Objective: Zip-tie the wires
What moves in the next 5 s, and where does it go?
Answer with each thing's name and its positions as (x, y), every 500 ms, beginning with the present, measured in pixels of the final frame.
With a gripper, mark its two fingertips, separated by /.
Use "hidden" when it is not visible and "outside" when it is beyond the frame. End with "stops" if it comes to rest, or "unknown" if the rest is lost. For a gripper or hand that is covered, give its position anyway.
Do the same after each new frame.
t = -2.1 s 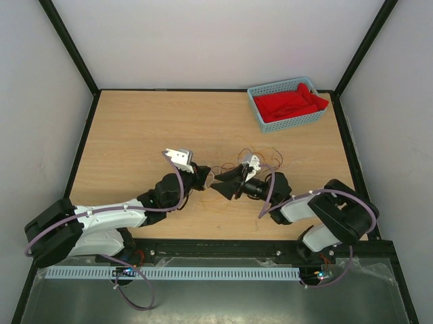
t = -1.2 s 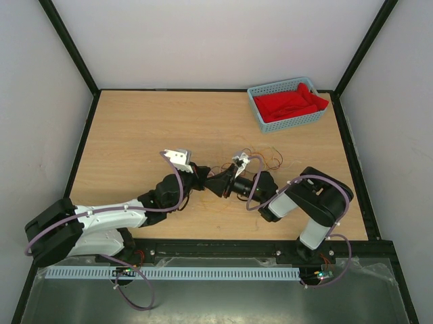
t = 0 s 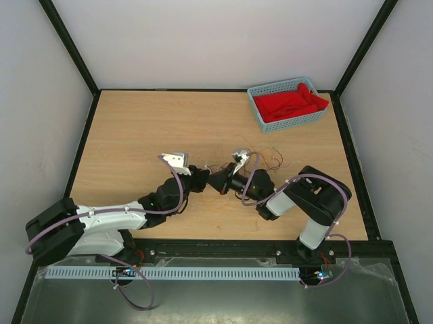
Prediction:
bundle of thin coloured wires: (234, 171) (233, 171) (233, 171) (232, 175) (231, 177) stops
robot's left gripper: (202, 169)/(208, 170) (187, 161)/(202, 164) (179, 155)/(190, 158) (184, 161)/(190, 166) (190, 160)/(198, 173) (200, 163)/(205, 178) (204, 165)/(208, 175) (208, 169)/(210, 175) (210, 171)/(211, 173) stops

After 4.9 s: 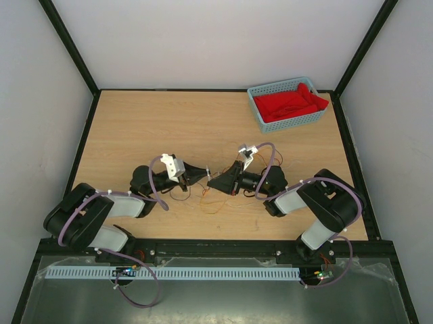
robot's right gripper: (207, 182)/(208, 181) (208, 183)/(210, 177) (212, 174)/(215, 168) (206, 165)/(210, 161) (206, 171)/(209, 168) (207, 171)/(207, 171) (206, 169)/(206, 169) (205, 164)/(205, 164) (204, 160)/(204, 160) (203, 163)/(206, 161) (205, 168)/(208, 166)

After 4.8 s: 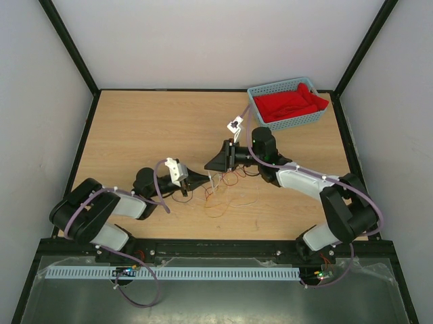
robot's left gripper: (211, 178)/(211, 179) (211, 180)/(211, 180) (211, 180)/(211, 180) (211, 180)/(211, 180) (205, 173)/(210, 186) (190, 159)/(201, 180) (199, 163)/(204, 176) (208, 164)/(211, 174) (212, 172)/(212, 173) (212, 178)/(212, 178) (211, 178)/(211, 179)
robot's right gripper: (205, 167)/(208, 164) (206, 172)/(209, 170) (208, 174)/(208, 173) (206, 169)/(206, 169) (203, 156)/(203, 156) (204, 166)/(204, 166) (204, 168)/(204, 168) (204, 168)/(204, 168) (202, 165)/(202, 165) (198, 147)/(198, 147) (203, 163)/(206, 160)

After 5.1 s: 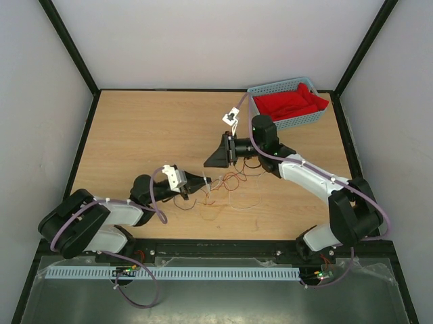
white zip tie: (206, 183) (208, 183) (208, 184) (206, 181) (204, 178) (202, 173) (201, 169) (203, 170) (208, 175) stops
robot's right gripper: (204, 164)/(206, 161) (204, 171)/(205, 168) (203, 174)/(204, 173) (203, 175)/(203, 175) (200, 161)/(200, 161) (197, 155)/(197, 155) (197, 149)/(197, 149) (198, 142)/(200, 141) (207, 153)/(212, 147) (212, 175)/(216, 166) (206, 180)/(207, 176)

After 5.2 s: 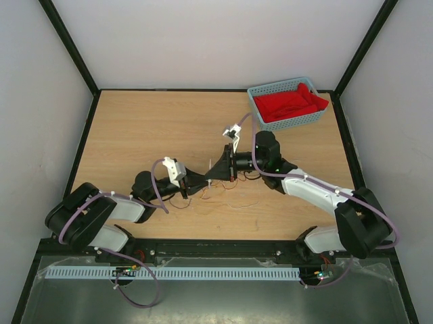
bundle of thin coloured wires: (227, 182) (227, 180) (227, 179) (228, 178) (229, 178) (228, 177) (227, 176) (226, 175) (224, 175) (222, 175) (214, 175)
white zip tie: (210, 173) (208, 171) (207, 167) (208, 164) (209, 161) (207, 159) (204, 157) (201, 155) (198, 152) (196, 150) (178, 153)
robot's left gripper: (209, 177)/(210, 181) (185, 160)/(198, 182) (179, 154)/(195, 175) (200, 168)/(211, 180) (201, 164)/(209, 170) (206, 163)/(212, 168) (208, 165)/(209, 165) (202, 164)/(202, 164) (197, 174)/(197, 174) (194, 175)/(194, 175) (173, 168)/(174, 168)
robot's right gripper: (205, 176)/(205, 176) (203, 169)/(203, 169) (203, 167)/(203, 167) (204, 160)/(204, 160) (205, 158)/(205, 158) (204, 159)/(204, 159) (205, 157)/(205, 157) (200, 148)/(200, 148) (200, 141)/(200, 141) (197, 138)/(198, 138) (227, 140)/(241, 130)

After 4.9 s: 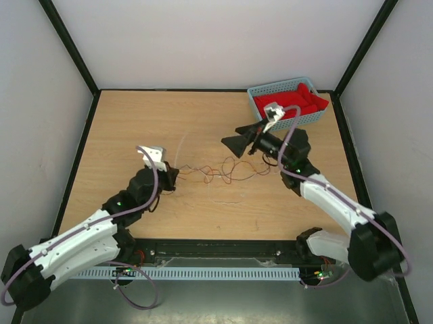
bundle of thin coloured wires: (216, 175) (204, 178) (201, 185) (201, 185) (201, 185) (200, 187) (199, 184) (198, 182) (199, 180) (195, 181) (196, 178)
white zip tie: (178, 153) (177, 150) (184, 159) (185, 159) (186, 158) (182, 157) (171, 154) (165, 154) (158, 153) (151, 151) (148, 148)
robot's left gripper: (177, 169)/(177, 169) (172, 171)/(173, 171) (176, 180)/(177, 180) (176, 180)/(177, 181) (177, 181)/(177, 181) (174, 179)/(175, 179) (166, 177)/(167, 177) (159, 176)/(160, 177) (156, 176)/(156, 176) (152, 173)/(153, 173) (154, 167)/(154, 167)
robot's right gripper: (222, 138)/(235, 129) (223, 163)/(228, 153) (198, 179)/(199, 169) (183, 181)/(183, 174) (181, 182)/(180, 177) (182, 178)/(182, 178) (196, 171)/(196, 171) (211, 167)/(211, 167) (214, 167)/(214, 167) (211, 177)/(216, 166) (196, 195)/(200, 183)

